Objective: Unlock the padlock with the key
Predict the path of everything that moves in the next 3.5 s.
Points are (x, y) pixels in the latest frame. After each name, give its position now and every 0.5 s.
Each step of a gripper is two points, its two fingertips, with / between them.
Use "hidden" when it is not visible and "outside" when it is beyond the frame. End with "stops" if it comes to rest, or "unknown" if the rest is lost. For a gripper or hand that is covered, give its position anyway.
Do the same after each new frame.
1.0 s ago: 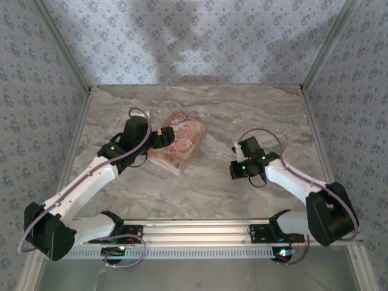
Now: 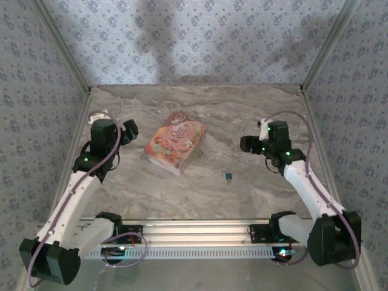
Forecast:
robot's left gripper: (109, 133)/(130, 124) (98, 152)/(120, 146) (98, 152)/(120, 146) (103, 149)/(124, 145) (106, 147)/(127, 143) (110, 141)/(131, 140) stops
robot's right gripper: (243, 141)/(259, 141) (265, 147)/(286, 151) (263, 141)/(285, 144) (261, 138)/(282, 141) stops

